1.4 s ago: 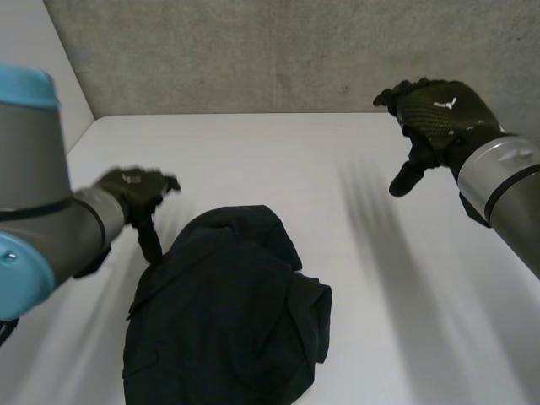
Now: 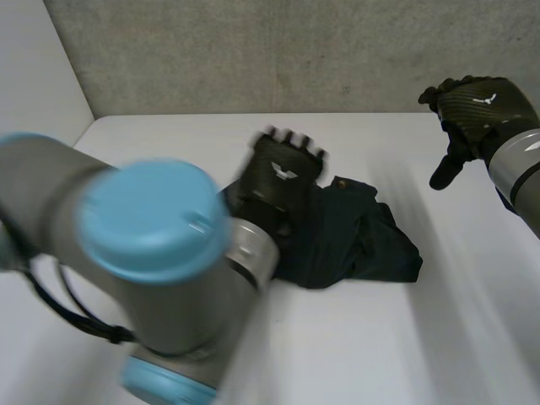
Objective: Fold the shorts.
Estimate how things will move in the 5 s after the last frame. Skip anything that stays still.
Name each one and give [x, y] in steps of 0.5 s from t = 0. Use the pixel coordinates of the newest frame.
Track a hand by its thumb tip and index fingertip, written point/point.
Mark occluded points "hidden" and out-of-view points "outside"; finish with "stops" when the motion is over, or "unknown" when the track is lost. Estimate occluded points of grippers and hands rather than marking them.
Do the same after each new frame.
dark shorts: [289, 237] [289, 237] [284, 249] [293, 262] [292, 239] [253, 126] [243, 196] [264, 220] [264, 224] stops
left robot hand: [284, 244]/[323, 155] [164, 277]/[176, 200] [181, 261]/[193, 215] [188, 259]/[198, 227] [186, 233]/[200, 200] [69, 61]/[90, 23] [142, 86]/[162, 43] [201, 122]/[216, 56] [180, 260]/[195, 197] [168, 329]/[183, 280] [172, 293]/[187, 258]
right robot hand: [435, 186]/[420, 101] [368, 209]/[333, 155] [351, 273]/[336, 242] [360, 229]/[328, 175] [328, 167]/[309, 137] outside [370, 94]/[348, 49] [343, 146]/[326, 84] [363, 232]/[344, 185] [377, 278]/[356, 244] [380, 260]/[359, 227]

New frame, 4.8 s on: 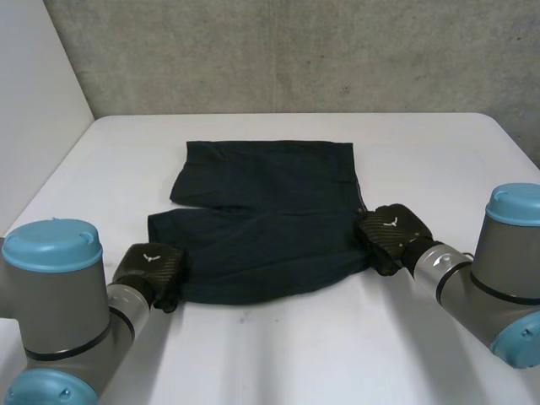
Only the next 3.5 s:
dark shorts: [264, 220] [269, 231] [275, 242] [277, 247] [291, 255] [282, 264] [271, 277] [276, 282]
left robot hand: [170, 308]/[183, 277] [176, 272]/[192, 229] [182, 236]/[201, 181] [189, 231]/[209, 172] [179, 244]/[197, 177] [170, 239]/[185, 156] [200, 252]/[221, 185] [212, 282]/[230, 228]
right robot hand: [380, 270]/[359, 240] [379, 245]/[359, 207] [379, 221]/[358, 174] [390, 239]/[373, 190] [395, 260]/[378, 228] [268, 301]/[252, 275] [295, 274]/[260, 222] [327, 273]/[298, 209]

